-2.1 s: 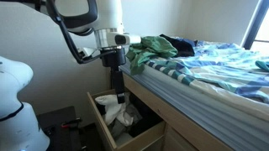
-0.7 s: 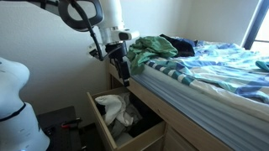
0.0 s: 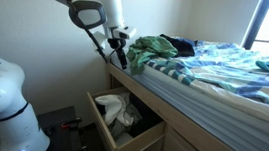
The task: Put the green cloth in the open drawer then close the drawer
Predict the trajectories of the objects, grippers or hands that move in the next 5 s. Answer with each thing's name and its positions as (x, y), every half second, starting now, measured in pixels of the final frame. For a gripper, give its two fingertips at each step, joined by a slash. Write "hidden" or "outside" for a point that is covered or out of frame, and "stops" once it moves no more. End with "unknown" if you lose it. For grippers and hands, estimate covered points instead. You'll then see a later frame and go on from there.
gripper: (125, 69)/(121, 59) (125, 68)/(121, 59) (122, 66)/(118, 56) (119, 58)/(115, 48) (119, 58)/(114, 49) (123, 57)/(117, 48) (133, 54)/(126, 48) (142, 52)/(134, 49) (145, 53)/(138, 51) (143, 53)/(140, 51) (139, 46)/(137, 45)

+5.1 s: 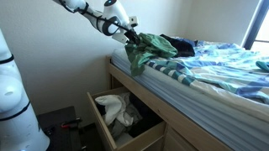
green cloth: (148, 50) (136, 52) (126, 54) (122, 54) (120, 54) (111, 52) (103, 50) (98, 50) (101, 51) (104, 56) (107, 68)
gripper: (138, 45)/(136, 44) (126, 42)/(125, 41) (115, 40)/(113, 39) (113, 39)/(111, 38) (113, 41)/(111, 40) (110, 37)/(108, 36) (99, 28)/(97, 27) (97, 24)/(95, 23) (97, 20)/(95, 20) (101, 22)/(100, 22) (111, 43)/(110, 43)

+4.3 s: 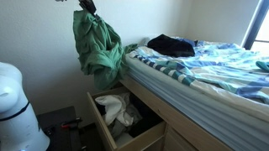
green cloth: (103, 52) (106, 64) (109, 75) (107, 84) (107, 90) (107, 91) (107, 92) (107, 94) (107, 97) stops
gripper: (98, 19)/(97, 19) (109, 36)/(107, 36) (111, 54)/(109, 53) (108, 68)/(106, 67) (106, 79)/(104, 77) (104, 82)/(102, 81) (104, 82)/(103, 81) (104, 88)/(103, 86) (103, 94)/(102, 93) (104, 97)/(103, 96) (104, 97)/(103, 96)

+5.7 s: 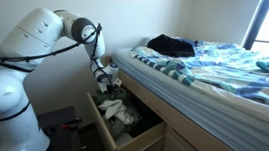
gripper: (110, 96)/(109, 95) (111, 100)/(111, 98) (112, 100)/(111, 98) (112, 98)/(109, 93) (110, 97)/(106, 90) (109, 92)/(105, 86) (104, 90)/(102, 87) (97, 89)/(97, 89) (88, 93)/(88, 93) (85, 99)/(85, 99) (83, 104)/(83, 104)

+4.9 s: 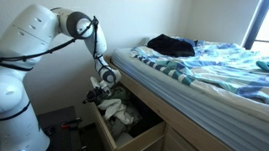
green cloth: (111, 96) (111, 96) (112, 96) (112, 96) (112, 96) (118, 94) (124, 92) (128, 91) (131, 90) (134, 90) (136, 89)
wooden drawer: (125, 120) (125, 120) (125, 120) (125, 120) (126, 120) (131, 117) (137, 115) (141, 114) (143, 112) (146, 111) (147, 110)
white cloth: (116, 110) (116, 110) (116, 110) (116, 110) (116, 110) (123, 107) (128, 105) (132, 103) (134, 103) (136, 102) (138, 101)
grey garment: (125, 122) (125, 122) (125, 122) (125, 121) (125, 121) (131, 118) (136, 116) (140, 114) (143, 112) (145, 111) (147, 110)
gripper: (84, 103)/(84, 103) (84, 105)/(84, 105) (86, 108)/(86, 108) (87, 109)/(87, 109) (87, 110)/(87, 110) (96, 108)/(96, 108) (104, 107)/(104, 107) (109, 105)/(109, 105) (113, 104)/(113, 104) (115, 103)/(115, 103) (117, 102)/(117, 102)

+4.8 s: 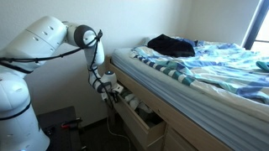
gripper: (116, 102)/(116, 102) (118, 102)/(118, 102) (120, 101)/(119, 101) (120, 101)/(120, 101) (120, 101)/(120, 101) (118, 103)/(117, 99) (113, 101)/(110, 95) (113, 100)/(112, 97) (117, 99)/(117, 99) (119, 100)/(119, 100) (122, 99)/(122, 99)

